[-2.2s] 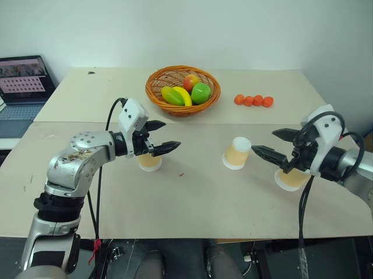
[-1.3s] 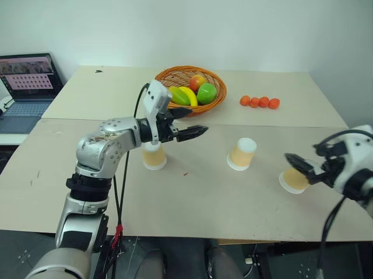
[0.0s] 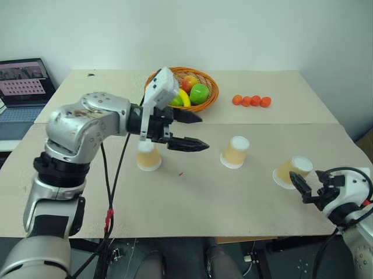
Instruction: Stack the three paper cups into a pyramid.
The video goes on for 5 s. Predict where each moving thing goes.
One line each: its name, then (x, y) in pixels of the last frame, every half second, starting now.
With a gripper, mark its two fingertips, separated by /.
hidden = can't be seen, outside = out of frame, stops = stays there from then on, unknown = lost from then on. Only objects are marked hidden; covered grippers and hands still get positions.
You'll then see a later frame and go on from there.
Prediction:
yellow paper cup: (293, 173) (292, 172) (290, 168) (249, 164) (210, 169) (193, 171) (183, 173) stops
left gripper: (210, 146)/(203, 120) (205, 146)/(198, 119) (186, 154)/(181, 126) (171, 161)/(168, 134) (168, 162)/(166, 133) (168, 164)/(167, 134) (169, 166)/(167, 135) (169, 164)/(169, 132) (173, 162)/(171, 132) stops
right gripper: (290, 171)/(315, 171) (285, 165)/(309, 164) (280, 159)/(305, 153) (235, 160)/(255, 144) (198, 165)/(215, 150) (180, 169)/(196, 153) (168, 169)/(184, 151) (196, 160)/(214, 144) (256, 160)/(277, 149) (241, 155)/(260, 144) (226, 151)/(242, 138)

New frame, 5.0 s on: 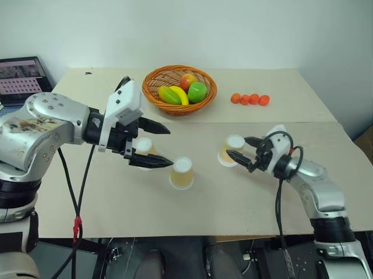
yellow paper cup: (231, 151) (229, 150) (228, 155) (220, 168) (209, 178) (203, 181) stops
left gripper: (174, 163)/(171, 133) (170, 165)/(166, 135) (161, 165)/(156, 136) (152, 167)/(146, 139) (158, 166)/(150, 141) (161, 163)/(152, 138) (165, 160)/(156, 135) (143, 163)/(128, 144) (128, 166)/(109, 153) (146, 171)/(128, 158) (157, 158)/(139, 145)
right gripper: (226, 151)/(242, 138) (223, 149)/(238, 136) (222, 153)/(237, 141) (214, 167)/(230, 153) (201, 177)/(217, 162) (192, 180)/(208, 162) (196, 164)/(208, 148) (219, 161)/(227, 142) (237, 159)/(243, 137) (239, 162)/(247, 140) (251, 168)/(259, 146)

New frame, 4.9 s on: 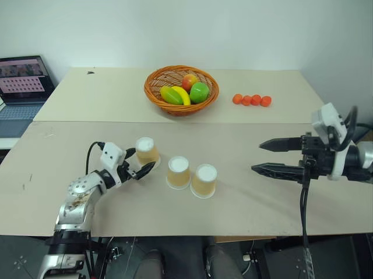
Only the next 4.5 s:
yellow paper cup: (147, 153) (147, 153) (148, 150) (161, 147) (182, 146) (202, 145) (200, 151) (199, 155) (197, 155) (195, 155)
left gripper: (156, 162)/(138, 148) (160, 149)/(144, 137) (161, 141)/(148, 131) (174, 140)/(164, 128) (197, 142)/(190, 125) (219, 144)/(217, 123) (216, 151)/(214, 130) (216, 156)/(213, 134) (216, 147)/(210, 120) (186, 101)/(173, 80)
right gripper: (251, 167)/(259, 146) (250, 167)/(259, 145) (248, 163)/(258, 140) (250, 164)/(261, 142) (253, 170)/(267, 148) (257, 175)/(273, 154) (258, 172)/(274, 151) (258, 169)/(275, 149) (259, 169)/(276, 149) (262, 168)/(279, 148)

